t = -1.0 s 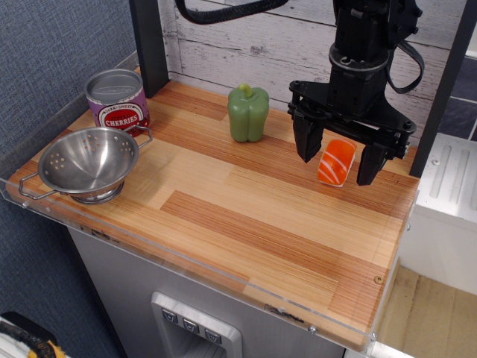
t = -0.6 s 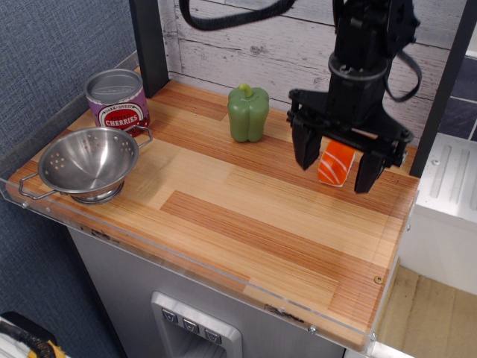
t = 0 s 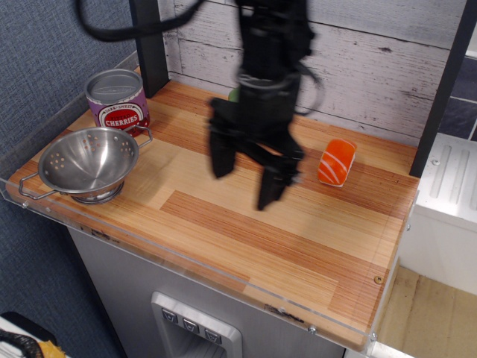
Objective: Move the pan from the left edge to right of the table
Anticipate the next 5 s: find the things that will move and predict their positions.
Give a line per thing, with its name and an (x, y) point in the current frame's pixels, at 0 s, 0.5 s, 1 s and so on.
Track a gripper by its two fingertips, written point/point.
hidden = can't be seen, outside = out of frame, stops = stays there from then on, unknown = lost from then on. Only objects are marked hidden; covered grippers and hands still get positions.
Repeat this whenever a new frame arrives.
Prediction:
silver metal colander pan: (89, 163) (89, 163) (89, 163) (88, 163) (86, 163) (87, 161) (97, 175) (158, 184) (246, 195) (281, 217) (300, 232)
black robot gripper: (220, 177)/(263, 209) (146, 164)/(183, 195) (94, 159)/(130, 188) (96, 179)/(124, 205) (104, 192)/(115, 206) (103, 187)/(112, 198) (116, 191)/(124, 202) (182, 204)/(190, 216) (271, 217)/(282, 232) (300, 244)/(315, 263) (316, 264)/(333, 287)

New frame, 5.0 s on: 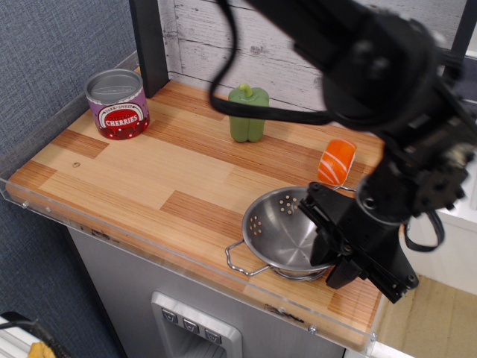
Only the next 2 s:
black robot gripper: (316, 264)/(333, 287) (309, 254)/(344, 286) (301, 223)/(351, 267) (239, 172)/(287, 209) (189, 132)/(234, 160)

